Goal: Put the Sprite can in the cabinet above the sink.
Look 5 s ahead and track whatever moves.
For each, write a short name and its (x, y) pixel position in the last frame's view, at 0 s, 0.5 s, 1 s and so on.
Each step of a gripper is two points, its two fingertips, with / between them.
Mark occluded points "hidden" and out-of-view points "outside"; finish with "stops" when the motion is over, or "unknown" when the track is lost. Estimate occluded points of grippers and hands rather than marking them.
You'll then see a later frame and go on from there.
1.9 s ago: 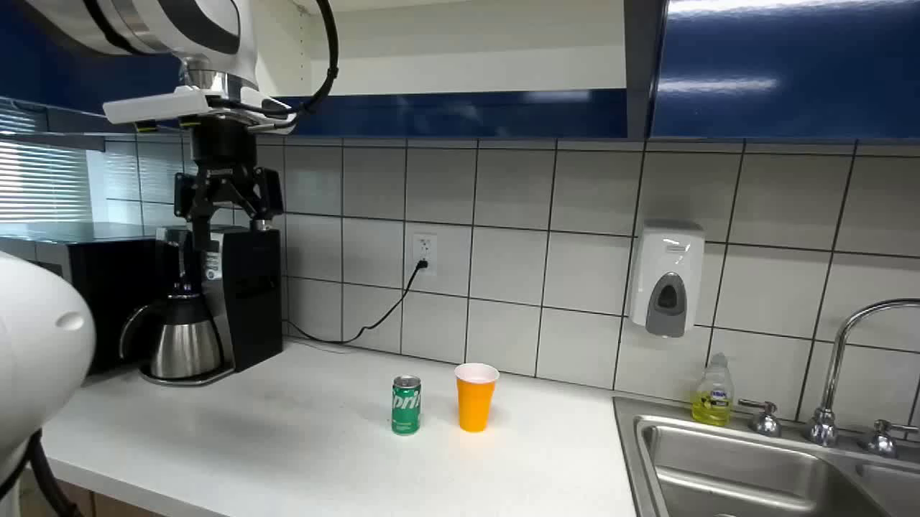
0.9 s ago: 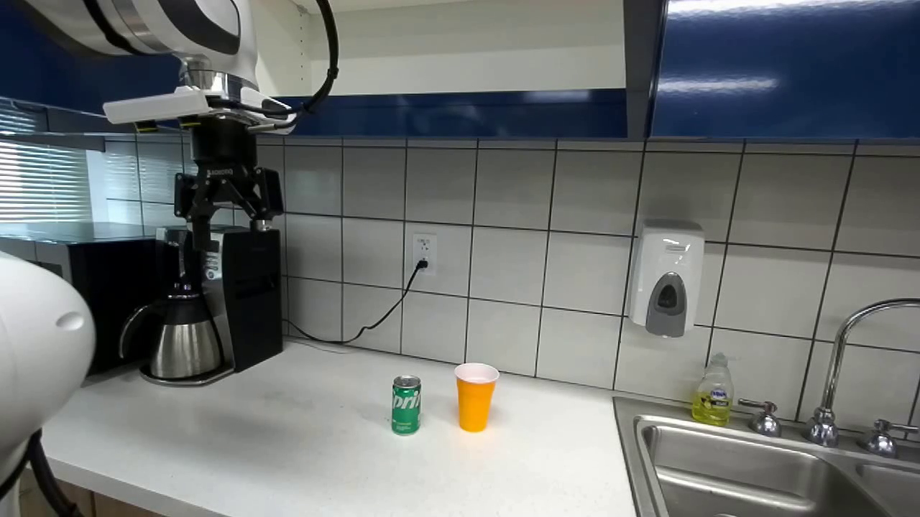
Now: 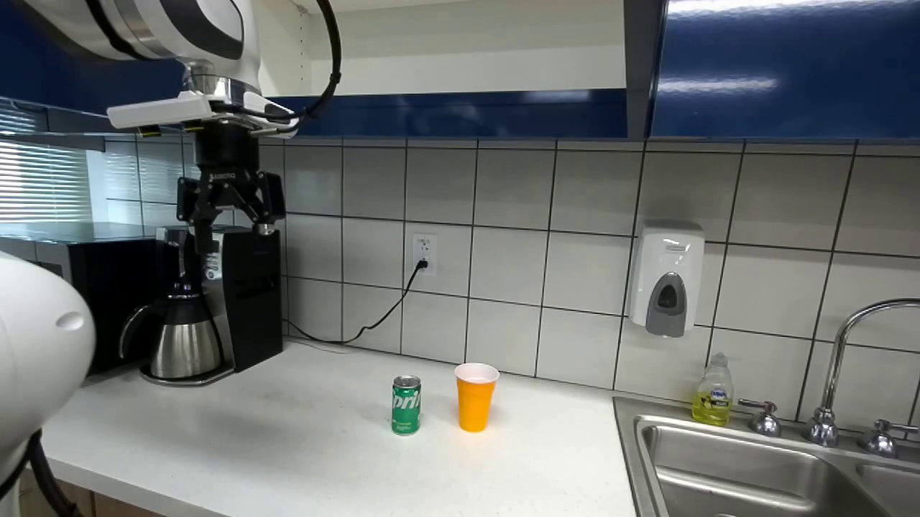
gripper: (263, 253)/(209, 254) (282, 272)/(229, 274) (323, 304)/(274, 305) (351, 348)/(306, 347) (368, 374)/(326, 374) (384, 388)/(344, 387) (400, 398)/(362, 395) (415, 399)/(378, 398) (418, 400)/(382, 400) (420, 399)/(386, 399) (424, 398)/(393, 398)

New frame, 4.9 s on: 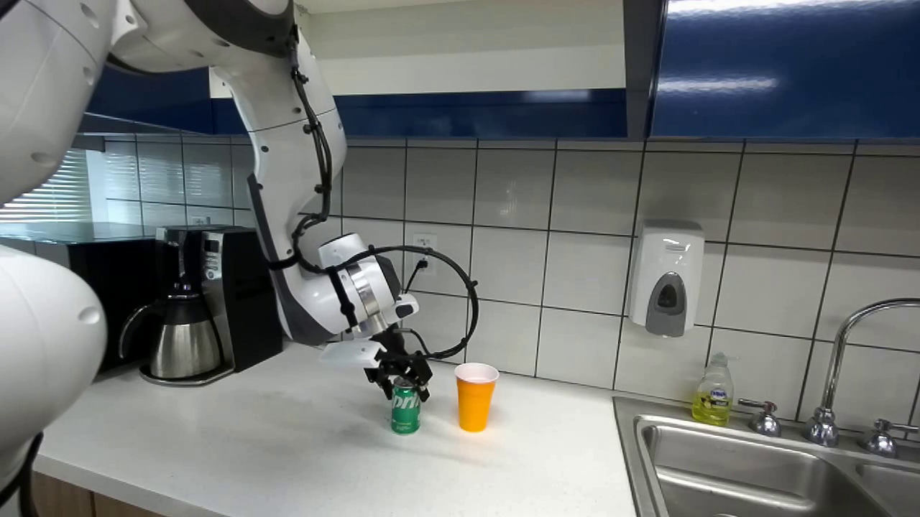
green Sprite can: (405, 405) (407, 405) (393, 393) (376, 373) (357, 345) (337, 330) (318, 302) (302, 269) (290, 225) (282, 182) (277, 145)
gripper: (425, 397)/(392, 397) (420, 400)/(398, 400) (409, 397)/(387, 395) (389, 371)/(367, 370) (374, 342)/(351, 344) (355, 330)/(330, 332) (337, 300)/(310, 303) (323, 265)/(295, 269) (309, 222)/(282, 227) (301, 175)/(273, 181) (297, 139)/(269, 146)

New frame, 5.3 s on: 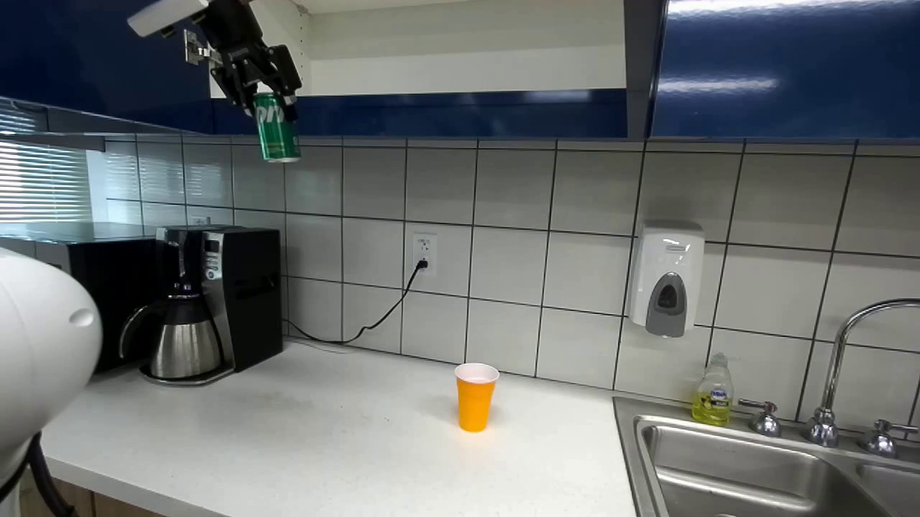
green Sprite can: (276, 126) (277, 99) (279, 77) (282, 60) (286, 50) (294, 43) (301, 45) (307, 51) (314, 57) (323, 63) (328, 68)
gripper: (295, 122)/(268, 129) (296, 93)/(270, 101) (300, 70)/(274, 78) (298, 52)/(272, 60) (304, 44)/(279, 52) (311, 36)/(287, 44) (318, 39)/(295, 47) (323, 47)/(301, 54) (329, 56)/(307, 62) (339, 63)/(318, 69) (344, 66)/(324, 72)

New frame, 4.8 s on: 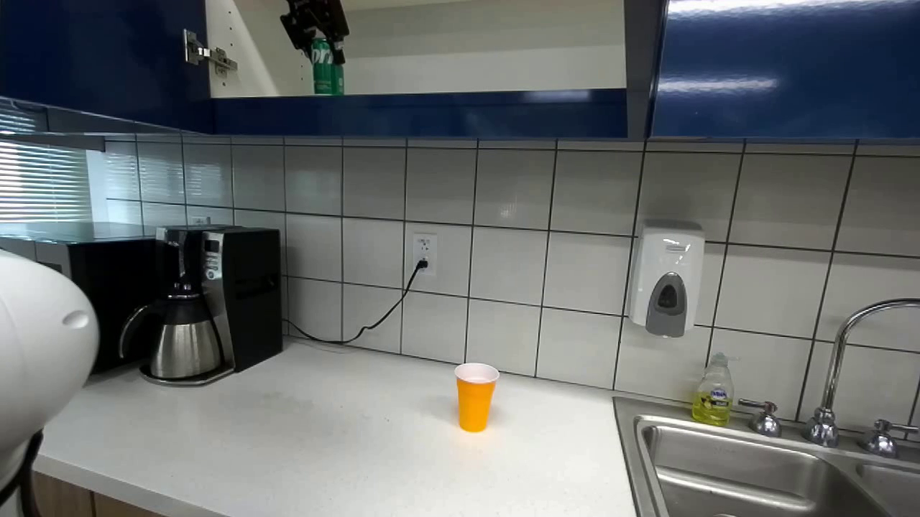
gripper: (343, 65)/(322, 71) (348, 68)/(323, 75) (350, 68)/(320, 76) (349, 62)/(319, 70) (349, 58)/(319, 65) (345, 47)/(315, 55) (339, 36)/(308, 44) (321, 23)/(289, 31) (293, 17)/(258, 26) (276, 36)/(240, 47) (265, 73)/(228, 85)

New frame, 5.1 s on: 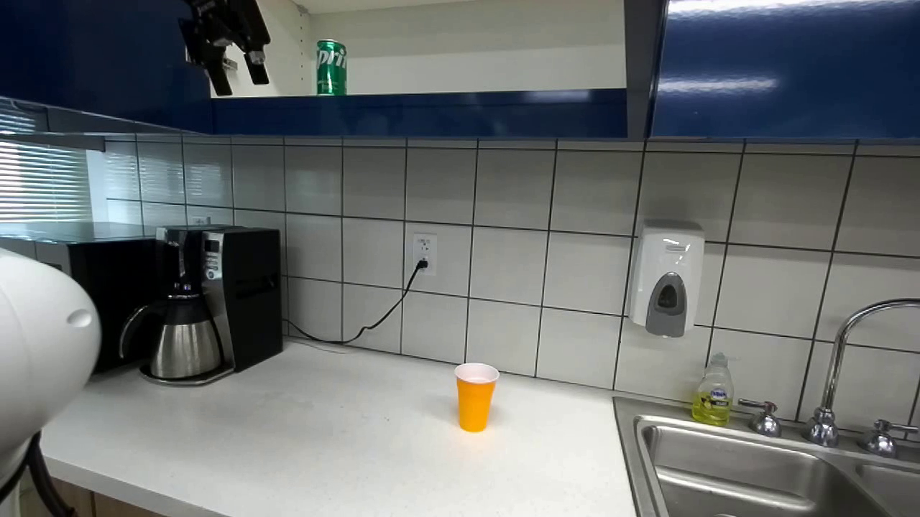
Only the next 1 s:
gripper: (264, 85)/(228, 96) (269, 133)/(232, 143) (270, 158)/(232, 167)

